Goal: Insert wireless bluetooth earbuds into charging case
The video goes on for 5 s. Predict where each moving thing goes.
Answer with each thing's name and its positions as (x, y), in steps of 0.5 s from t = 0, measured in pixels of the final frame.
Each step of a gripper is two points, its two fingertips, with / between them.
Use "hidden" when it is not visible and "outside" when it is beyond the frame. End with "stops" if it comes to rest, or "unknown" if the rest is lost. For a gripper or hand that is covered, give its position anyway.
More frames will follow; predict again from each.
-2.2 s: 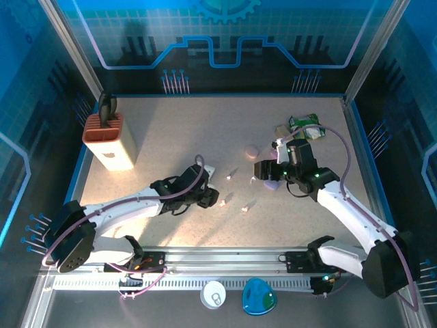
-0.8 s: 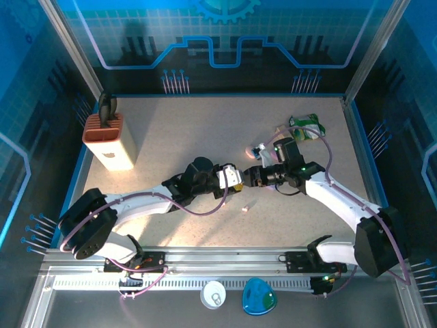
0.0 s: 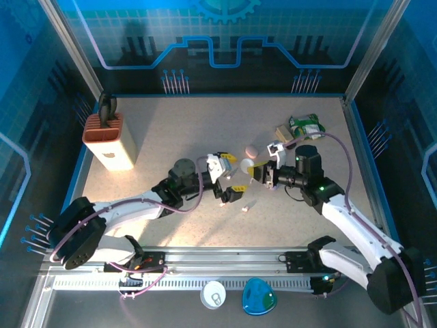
white round charging case: (247, 166) (246, 165) (242, 171) (241, 173) (241, 174) (240, 172) (240, 180) (238, 182) (236, 183) stops
robot's left gripper: (237, 160)/(247, 185) (241, 170)/(242, 187) (242, 172)/(242, 185) (243, 171)/(243, 182) (243, 174)/(242, 179) (241, 173)/(242, 178) (242, 180)/(242, 184) (239, 183)/(240, 187) (238, 182)/(238, 189) (238, 177)/(239, 189) (238, 177)/(239, 187)
robot's right gripper: (251, 166)/(253, 165) (251, 164)/(251, 162) (247, 171)/(247, 168) (246, 172)/(246, 170) (245, 175)/(246, 169) (245, 171)/(249, 161) (245, 163)/(252, 154) (239, 179)/(244, 169) (239, 178)/(240, 175) stops

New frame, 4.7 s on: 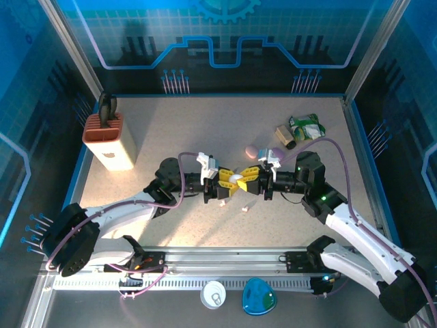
white round charging case: (236, 180) (236, 180) (235, 179) (235, 179) (236, 179) (236, 179) (234, 179) (230, 180) (227, 180) stops
robot's left gripper: (238, 179)/(238, 185) (239, 178)/(239, 187) (239, 180)/(239, 184) (239, 177)/(239, 186) (238, 177)/(239, 186) (238, 180)/(238, 184) (235, 183)/(235, 187) (231, 180)/(232, 184) (227, 182)/(228, 186) stops
robot's right gripper: (239, 176)/(240, 173) (239, 176)/(240, 173) (238, 175)/(239, 172) (238, 175)/(239, 172) (240, 176)/(241, 173) (239, 176)/(243, 168) (241, 164)/(250, 155) (255, 156)/(267, 153) (250, 165)/(262, 165) (249, 182)/(261, 183) (256, 180)/(269, 181)

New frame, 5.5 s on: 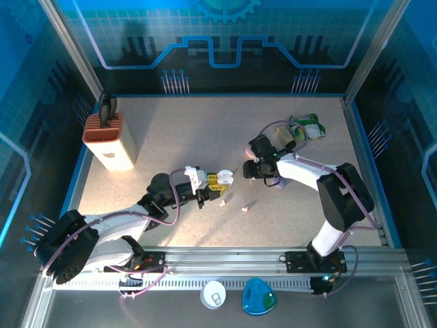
white round charging case: (225, 178) (225, 178) (225, 178) (225, 178) (224, 178) (224, 177) (223, 176) (225, 172) (227, 170) stops
robot's left gripper: (225, 180)/(227, 184) (225, 180)/(227, 184) (225, 180)/(226, 184) (225, 179)/(226, 183) (225, 179)/(226, 183) (225, 179)/(226, 183) (224, 177)/(225, 181) (224, 175)/(226, 179) (227, 172)/(229, 175) stops
robot's right gripper: (249, 170)/(262, 170) (250, 176)/(261, 175) (255, 181)/(264, 179) (251, 171)/(259, 169) (253, 176)/(259, 174) (253, 175)/(258, 174) (249, 166)/(254, 165) (248, 157)/(252, 155) (239, 158)/(242, 155) (230, 161)/(232, 158) (227, 159)/(230, 156)

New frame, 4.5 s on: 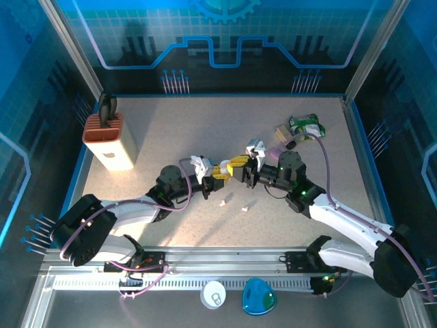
white round charging case: (226, 168) (226, 169) (226, 168) (225, 167) (225, 167) (225, 166) (225, 165) (225, 165) (222, 164) (215, 161) (207, 159)
white wireless earbud: hidden hidden hidden hidden hidden hidden (223, 167) (222, 167) (220, 166) (213, 164) (205, 162)
robot's left gripper: (227, 170)/(229, 174) (228, 171)/(230, 174) (228, 170)/(229, 173) (228, 169)/(229, 173) (227, 169)/(229, 172) (226, 167)/(228, 171) (226, 167)/(228, 170) (226, 167)/(228, 170) (226, 167)/(228, 170) (225, 166)/(227, 169) (216, 161)/(218, 164)
robot's right gripper: (230, 161)/(232, 158) (227, 159)/(230, 156) (227, 159)/(230, 156) (226, 159)/(229, 156) (226, 161)/(229, 158) (227, 161)/(230, 158) (228, 162)/(234, 155) (232, 161)/(235, 157) (229, 159)/(232, 157) (227, 160)/(231, 156) (233, 156)/(241, 150)

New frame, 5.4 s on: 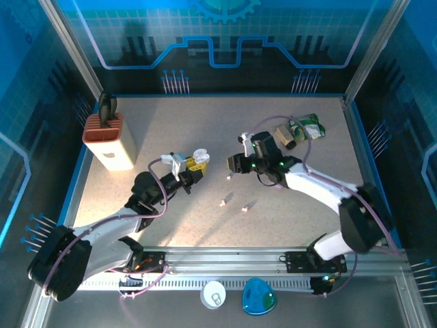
white round charging case: (201, 157) (201, 160) (200, 162) (199, 162) (199, 162) (199, 162) (199, 162) (201, 163) (206, 163) (209, 162) (209, 162)
white wireless earbud: (199, 161) (199, 163) (198, 165) (197, 165) (197, 165) (197, 165) (197, 165) (199, 166) (203, 166) (207, 166) (207, 165)
white wireless earbud: (229, 177) (230, 179) (231, 181) hidden hidden hidden (233, 187) hidden hidden hidden hidden
robot's left gripper: (202, 159)/(205, 162) (201, 164)/(203, 167) (201, 164)/(203, 167) (201, 164)/(203, 167) (200, 164)/(203, 167) (200, 164)/(203, 167) (200, 164)/(203, 167) (202, 165)/(204, 168) (210, 166)/(212, 169) stops
robot's right gripper: (231, 158)/(241, 156) (219, 169)/(228, 168) (223, 175)/(233, 174) (228, 180)/(238, 178) (223, 178)/(233, 174) (227, 184)/(233, 181) (230, 183)/(233, 181) (231, 167)/(234, 166) (222, 157)/(225, 155) (212, 157)/(214, 155) (211, 155)/(213, 153)

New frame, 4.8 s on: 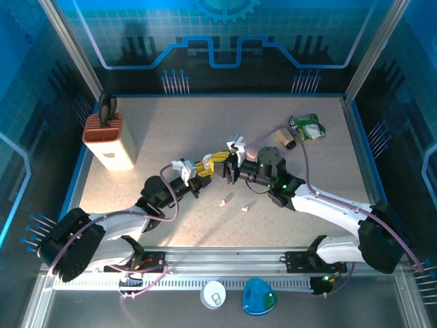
white round charging case: (209, 162) (209, 161) (209, 159) (210, 158) (211, 159) (213, 161) (214, 163) (212, 164) (210, 165) (217, 178) (219, 183)
robot's left gripper: (211, 164)/(214, 168) (212, 164)/(214, 167) (212, 162)/(214, 166) (212, 160)/(215, 163) (213, 161)/(216, 165) (214, 163)/(217, 166) (215, 166)/(217, 169) (213, 165)/(215, 169) (209, 163)/(212, 166) (219, 180)/(220, 184) (221, 184)/(221, 188)
robot's right gripper: (211, 157)/(213, 154) (213, 153)/(215, 151) (213, 154)/(215, 152) (216, 152)/(218, 151) (217, 153)/(222, 150) (224, 151)/(232, 147) (217, 149)/(226, 145) (213, 152)/(225, 148) (218, 160)/(230, 154) (223, 176)/(229, 161) (221, 181)/(223, 172)

